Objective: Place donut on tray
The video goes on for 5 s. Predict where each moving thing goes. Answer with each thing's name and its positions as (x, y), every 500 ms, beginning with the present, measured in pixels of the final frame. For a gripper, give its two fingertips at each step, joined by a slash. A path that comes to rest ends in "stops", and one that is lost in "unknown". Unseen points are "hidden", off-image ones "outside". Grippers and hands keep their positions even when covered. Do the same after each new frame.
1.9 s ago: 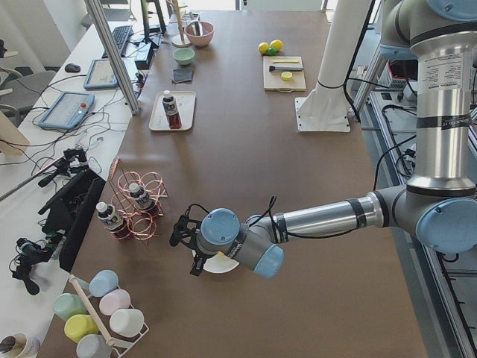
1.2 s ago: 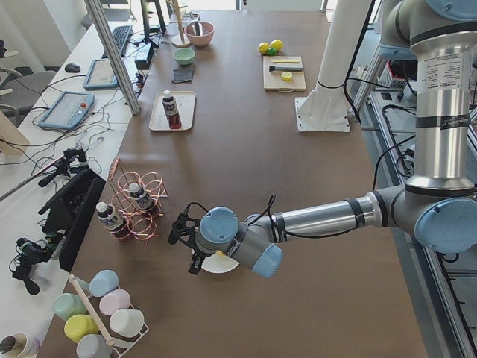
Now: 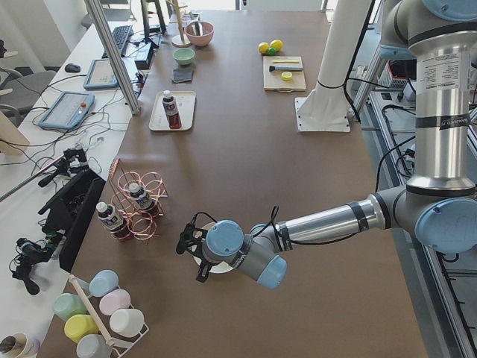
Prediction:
cream round plate: (218, 253) (218, 249) (219, 245) (219, 241) (219, 241) (219, 241) (219, 240) (220, 237) (216, 211) (212, 183) (216, 153)
golden twisted donut: hidden hidden hidden (227, 239) (227, 239) (227, 239) (227, 239) (227, 236) (223, 209) (219, 181) (222, 151)
robot's left gripper: (204, 275)/(214, 250) (210, 282)/(218, 259) (215, 283)/(222, 262) (218, 282)/(224, 262) (213, 281)/(218, 259) (205, 285)/(210, 263) (211, 280)/(214, 266) (213, 271)/(214, 265) (205, 252)/(206, 250) (200, 217)/(200, 216) (215, 171)/(216, 170)

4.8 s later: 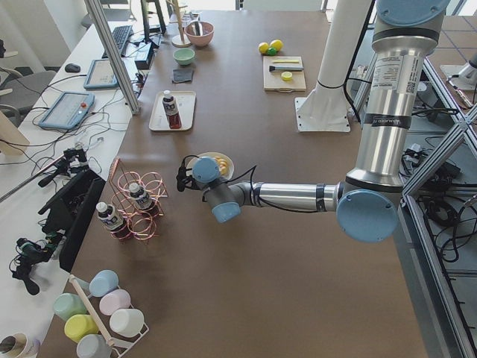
cream round plate: (210, 169) (223, 136) (235, 104) (243, 87) (251, 73) (249, 70) (247, 69) stops
golden twisted donut: (217, 166) (228, 135) (238, 103) hidden hidden hidden hidden (247, 70) stops
robot's left gripper: (206, 194)/(207, 192) (227, 152)/(227, 151) (242, 117)/(242, 117) (254, 96)/(254, 95) (255, 84)/(255, 83) (251, 85)/(251, 84) (250, 83)/(250, 82) (249, 82)/(249, 82) (249, 83)/(249, 82) (249, 82)/(249, 81) (249, 91)/(249, 81)
robot's right gripper: (242, 9)/(240, 4) (238, 7)/(234, 1) (237, 18)/(233, 12) (237, 35)/(235, 30) (240, 52)/(241, 48) (246, 54)/(246, 51) (250, 61)/(251, 58) stops

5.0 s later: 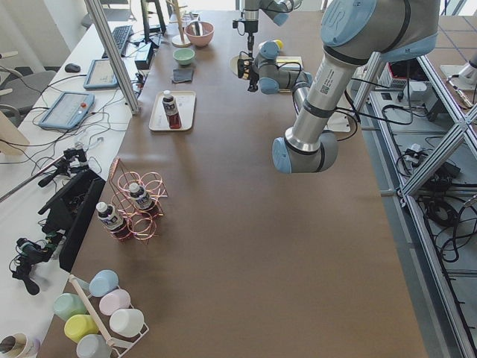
cream round plate: (247, 67) (233, 66) (219, 65) (193, 72) (180, 83) (174, 94) (175, 100) (175, 104) stops
golden twisted donut: (249, 69) (236, 69) (222, 69) (196, 75) (182, 87) (175, 98) (176, 102) stops
robot's left gripper: (250, 92)/(249, 81) (244, 111)/(244, 95) (236, 129)/(237, 112) (233, 140)/(236, 123) (223, 163)/(227, 144) (202, 199)/(210, 179) (187, 248)/(199, 225) (184, 289)/(200, 262) (192, 316)/(207, 287) (199, 329)/(214, 299) (213, 340)/(224, 308)
robot's right gripper: (251, 59)/(251, 59) (247, 61)/(247, 61) (228, 58)/(228, 58) (208, 64)/(208, 64) (196, 79)/(197, 79) (191, 91)/(192, 91) (187, 90)/(195, 89) (193, 66)/(204, 62) (212, 35)/(218, 28) (227, 6)/outside (236, 2)/outside

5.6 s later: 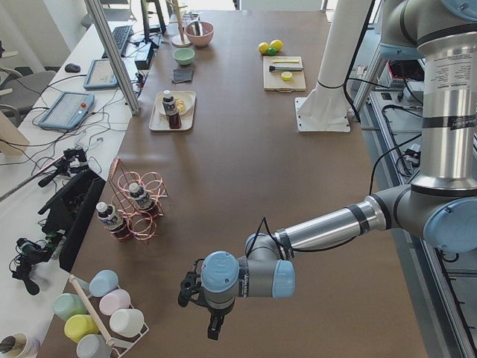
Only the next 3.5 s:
robot's left gripper: (216, 330)/(225, 300) (221, 328)/(229, 298) (214, 291)/(218, 263) (218, 278)/(221, 250) (220, 280)/(223, 252) (220, 280)/(223, 252) (222, 283)/(224, 255) (222, 284)/(224, 256)

